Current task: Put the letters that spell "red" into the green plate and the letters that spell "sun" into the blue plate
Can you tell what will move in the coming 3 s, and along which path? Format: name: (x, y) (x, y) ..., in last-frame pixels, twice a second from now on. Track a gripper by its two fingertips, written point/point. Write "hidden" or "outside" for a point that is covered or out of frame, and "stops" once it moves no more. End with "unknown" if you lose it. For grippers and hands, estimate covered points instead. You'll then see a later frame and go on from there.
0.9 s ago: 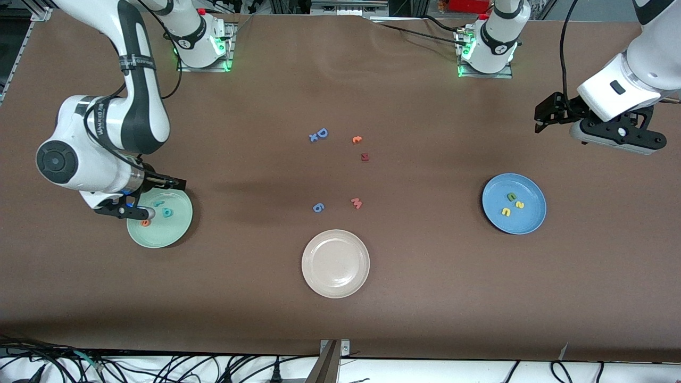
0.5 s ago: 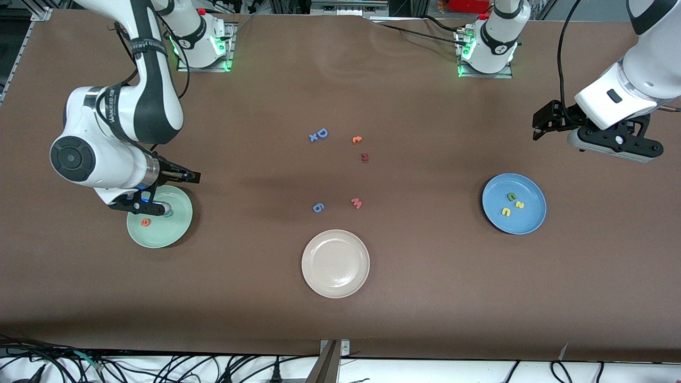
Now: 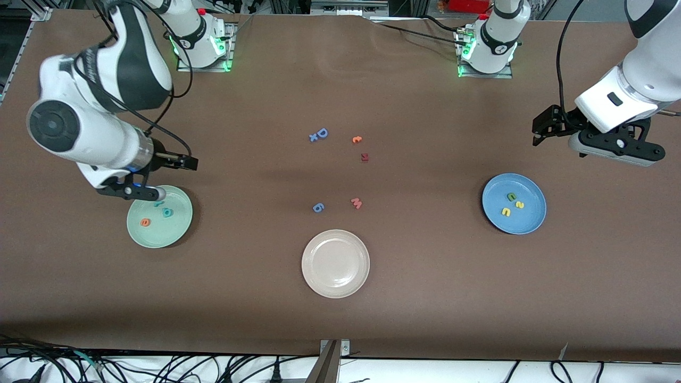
robot's right gripper: (158, 162)/(192, 167) (127, 147)/(164, 150) (95, 125)/(133, 129) (89, 112)/(128, 116) (85, 115)/(123, 118) (82, 118)/(121, 121) (81, 121)/(120, 124)

